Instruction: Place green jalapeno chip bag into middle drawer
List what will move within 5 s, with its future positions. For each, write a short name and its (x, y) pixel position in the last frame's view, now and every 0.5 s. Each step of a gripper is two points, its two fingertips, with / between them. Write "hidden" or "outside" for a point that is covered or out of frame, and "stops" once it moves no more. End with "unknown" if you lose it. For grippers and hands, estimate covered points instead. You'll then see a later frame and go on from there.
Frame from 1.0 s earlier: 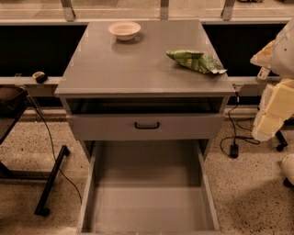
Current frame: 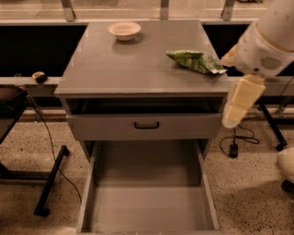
robot gripper with yellow fingers: (228, 125)/(221, 62) (217, 114)/(219, 56) (206, 103)/(217, 51) (198, 94)/(216, 46) (196, 89)/(216, 43) (195, 82)/(216, 39) (196, 72)/(218, 33) (192, 72)/(214, 34) (182, 73)/(201, 39) (187, 70)/(198, 48) (192, 67)/(196, 58)

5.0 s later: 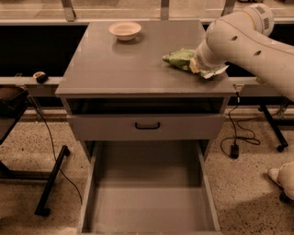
green jalapeno chip bag: (196, 63) (194, 61) (193, 59) (192, 67) (190, 94) (189, 120) (184, 135) (176, 153) (164, 187) (159, 200) (157, 206)
robot gripper with yellow fingers: (192, 67)/(196, 58) (197, 61)/(200, 53) (202, 55)/(204, 49) (204, 59)/(206, 54) (201, 86)/(203, 81) (198, 112)/(200, 107) (192, 127)/(195, 123) (184, 145)/(186, 141) (172, 180)/(174, 176) (167, 193)/(169, 190) (164, 199)/(167, 196)

